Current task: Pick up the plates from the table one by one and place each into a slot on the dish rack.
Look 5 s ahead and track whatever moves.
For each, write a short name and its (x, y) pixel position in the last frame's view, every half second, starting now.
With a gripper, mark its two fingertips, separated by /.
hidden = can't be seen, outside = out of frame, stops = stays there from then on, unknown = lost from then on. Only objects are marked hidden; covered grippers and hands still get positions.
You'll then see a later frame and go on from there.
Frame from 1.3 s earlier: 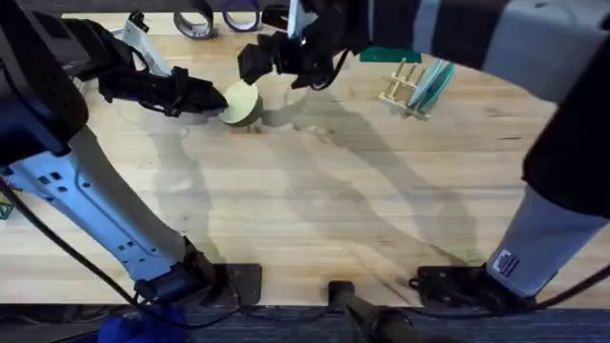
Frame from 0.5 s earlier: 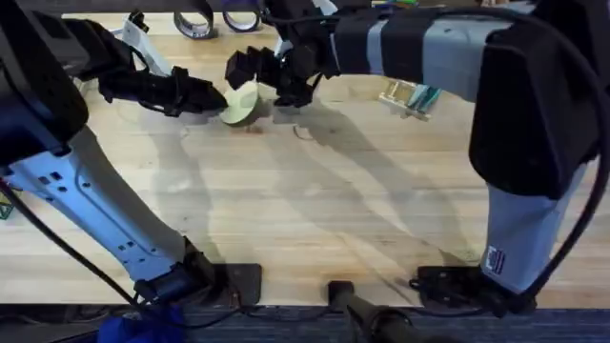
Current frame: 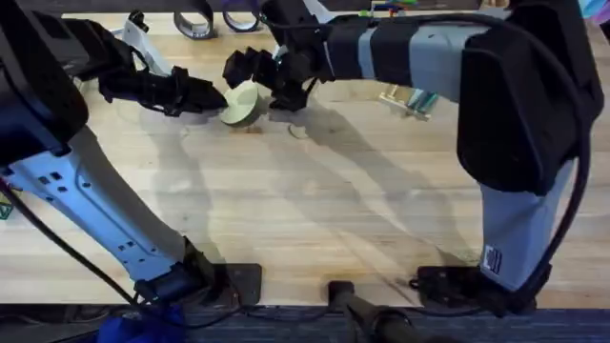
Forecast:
pale green plate: (238, 102) (237, 103) (236, 104) (234, 106) (235, 112) (263, 94) (304, 67) (360, 34) (412, 34) (424, 53) (422, 66)
robot's left gripper: (223, 102)/(223, 102) (223, 102)/(223, 102) (223, 101)/(223, 101) (222, 104)/(222, 104) (205, 78)/(205, 78) (166, 25)/(166, 25) outside outside outside outside outside/(140, 1)
robot's right gripper: (236, 85)/(271, 103) (246, 93)/(264, 102) (252, 96)/(252, 96) (248, 100)/(248, 100) (249, 105)/(249, 105) (273, 83)/(273, 83) (311, 51)/(311, 51) (383, 12)/(383, 12) (442, 18)/(442, 18) (460, 31)/(460, 31) (439, 46)/(439, 46)

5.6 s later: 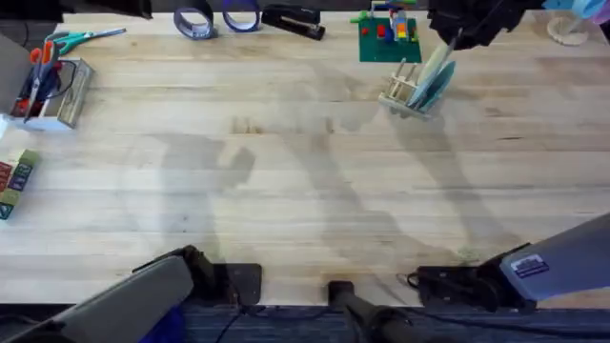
pale green plate: (433, 65) (429, 67) (428, 66) (427, 65) (424, 67) (420, 74) (417, 81) stops
robot's right gripper: (458, 40)/(458, 40) (450, 43)/(450, 43) (447, 44)/(447, 44) (449, 42)/(449, 42) (446, 44)/(446, 44) (440, 51)/(440, 51) (432, 61)/(432, 61) (432, 60)/(432, 60) (430, 62)/(431, 62) (426, 61)/(434, 63) (430, 41)/(445, 44)

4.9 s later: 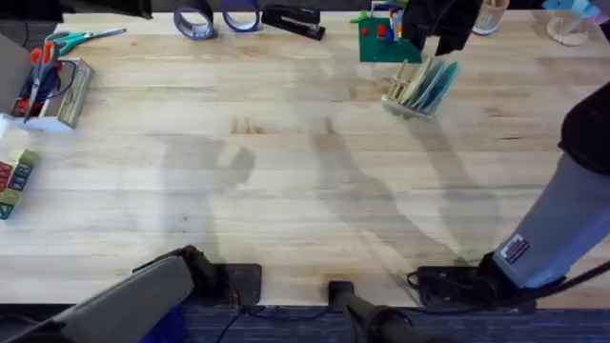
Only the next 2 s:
robot's left gripper: (70, 1)/(141, 2) (70, 1)/(141, 2) (70, 1)/(141, 2) (82, 23)/(150, 21) (115, 53)/(181, 60)
robot's right gripper: (427, 46)/(440, 49) (426, 29)/(473, 30) (411, 48)/(475, 36) (446, 73)/(521, 60) (460, 121)/(532, 115)

